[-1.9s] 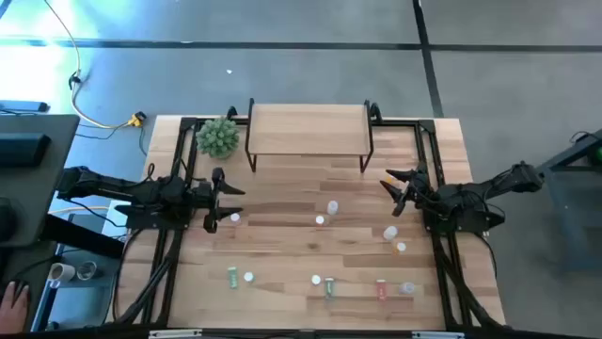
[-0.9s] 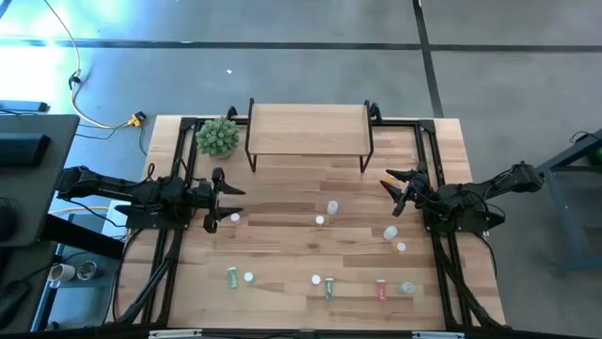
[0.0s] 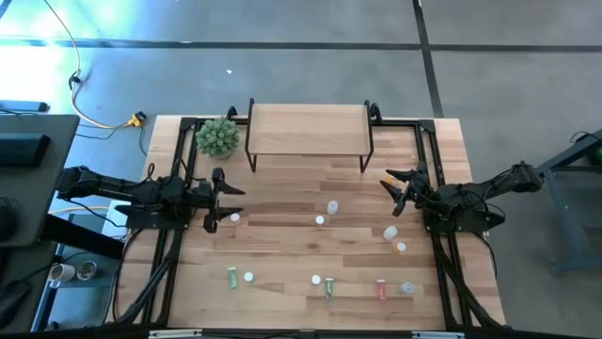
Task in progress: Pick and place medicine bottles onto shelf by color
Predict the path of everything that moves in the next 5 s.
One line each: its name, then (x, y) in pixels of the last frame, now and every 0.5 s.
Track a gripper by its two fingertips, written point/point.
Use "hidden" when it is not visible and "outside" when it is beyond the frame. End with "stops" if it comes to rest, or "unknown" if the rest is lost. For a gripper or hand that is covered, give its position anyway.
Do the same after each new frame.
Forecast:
robot's left gripper: (246, 195)/(244, 209) (246, 195)/(244, 209) (246, 193)/(244, 207) (245, 191)/(244, 204) (240, 190)/(241, 202) (235, 203)/(237, 216) (233, 205)/(236, 218) (233, 210)/(237, 223) (235, 208)/(239, 221) (235, 213)/(237, 220) (238, 214)/(240, 221)

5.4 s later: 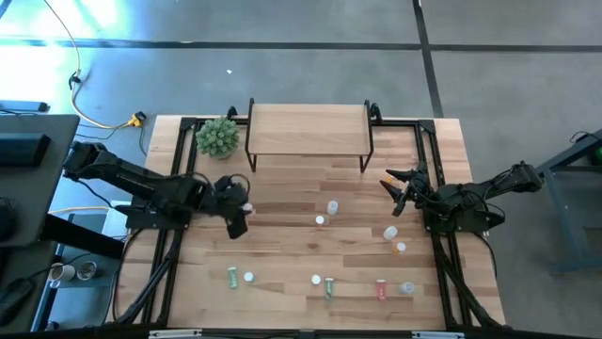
pink bottle with white cap: (247, 209) hidden hidden hidden hidden hidden hidden hidden hidden hidden (262, 113)
robot's left gripper: (249, 204)/(251, 210) (255, 155)/(258, 161) (251, 103)/(256, 108) (264, 108)/(268, 113) (267, 108)/(270, 113) (260, 109)/(264, 114) (260, 110)/(265, 114) (259, 109)/(265, 115) (262, 102)/(269, 109) (262, 102)/(268, 111) (265, 140)/(270, 149)

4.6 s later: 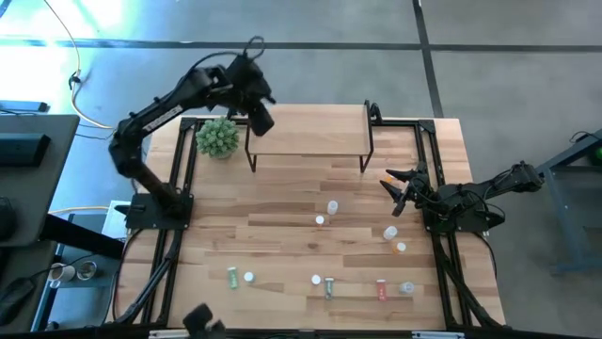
robot's left gripper: (262, 108)/(268, 116) (267, 148)/(272, 157) (271, 184)/(275, 193) (271, 205)/(273, 214) (271, 205)/(273, 214) (271, 205)/(272, 215) (273, 191)/(275, 201) (273, 183)/(275, 192) stops
robot's right gripper: (380, 180)/(385, 171) (380, 180)/(385, 171) (380, 180)/(385, 171) (378, 186)/(381, 177) (381, 183)/(383, 174) (381, 180)/(384, 168) (362, 193)/(366, 182) (345, 201)/(349, 190) (335, 207)/(339, 195) (324, 211)/(328, 199) (326, 210)/(331, 199)

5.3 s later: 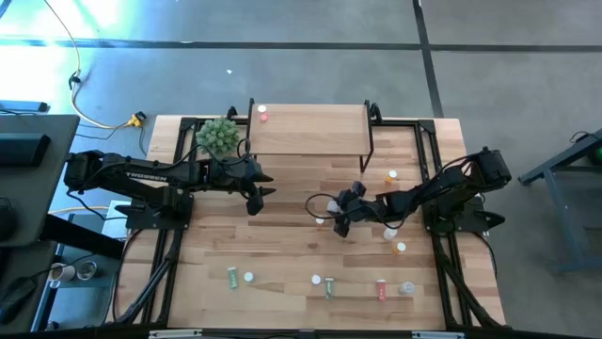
white medicine bottle: (332, 207) (332, 204) (337, 180) (357, 130) (356, 119) (354, 110) (353, 115) (353, 116) (353, 116) hidden hidden
robot's left gripper: (273, 181)/(275, 190) (273, 181)/(275, 190) (273, 181)/(275, 190) (273, 180)/(275, 190) (272, 180)/(274, 189) (272, 180)/(274, 189) (272, 180)/(274, 189) (272, 180)/(275, 189) (273, 181)/(275, 190) (269, 195)/(270, 205) (262, 216)/(260, 226)
robot's right gripper: (327, 211)/(332, 201) (328, 209)/(331, 204) (332, 181)/(336, 175) (360, 121)/(366, 115) (357, 109)/(362, 103) (350, 109)/(355, 105) (348, 115)/(354, 111) (347, 117)/(355, 111) (346, 110)/(355, 103) (344, 101)/(353, 94) (328, 125)/(335, 116)

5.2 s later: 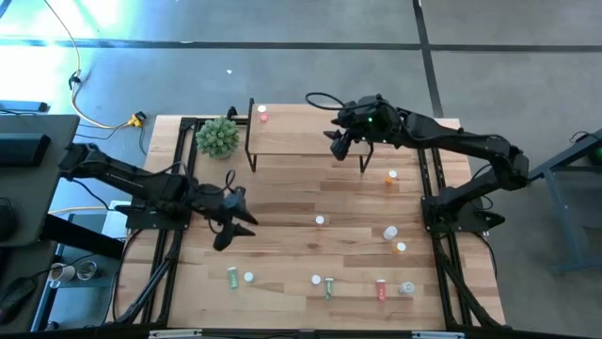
green bottle with white cap: (249, 278) (249, 278) (249, 278) (249, 278) (249, 278) (249, 278) (252, 273) (262, 259) (283, 234) (295, 210) (298, 192)
robot's left gripper: (257, 225)/(255, 235) (245, 246)/(241, 256) (239, 258)/(237, 269) (243, 273)/(242, 284) (248, 273)/(248, 283) (253, 271)/(253, 281) (254, 274)/(254, 279) (267, 261)/(268, 267) (288, 235)/(288, 241) (297, 209)/(297, 214) (301, 184)/(301, 190)
robot's right gripper: (324, 133)/(331, 123) (319, 151)/(325, 141) (317, 163)/(322, 152) (317, 164)/(322, 153) (316, 163)/(321, 153) (316, 163)/(321, 152) (316, 163)/(321, 152) (315, 175)/(318, 163) (316, 179)/(317, 167) (316, 182)/(316, 166) (308, 193)/(306, 178)

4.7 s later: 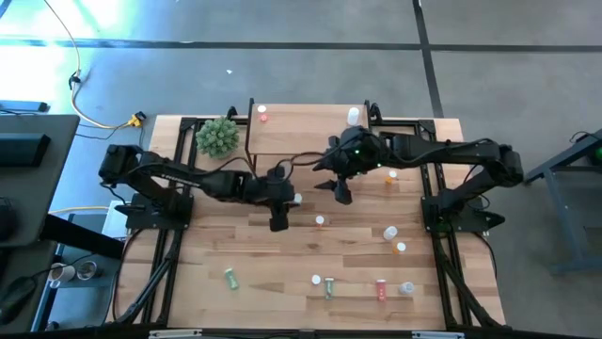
green bottle with white cap: (297, 201) (298, 186) (299, 181) (300, 180) (301, 179) (302, 178) (303, 166) (303, 132) (303, 89) (295, 93) (290, 111)
robot's left gripper: (298, 198)/(299, 203) (301, 182)/(301, 187) (300, 180)/(301, 186) (301, 182)/(302, 188) (303, 181)/(304, 187) (302, 179)/(303, 185) (299, 173)/(301, 184) (283, 160)/(286, 170) (266, 161)/(269, 172) (264, 166)/(267, 176) (264, 165)/(267, 176)
robot's right gripper: (314, 188)/(313, 172) (303, 189)/(302, 173) (298, 189)/(297, 173) (299, 186)/(298, 173) (299, 184)/(299, 176) (299, 183)/(299, 176) (300, 172)/(301, 165) (299, 137)/(301, 130) (298, 89)/(302, 83) (289, 95)/(292, 89) (285, 111)/(288, 106)

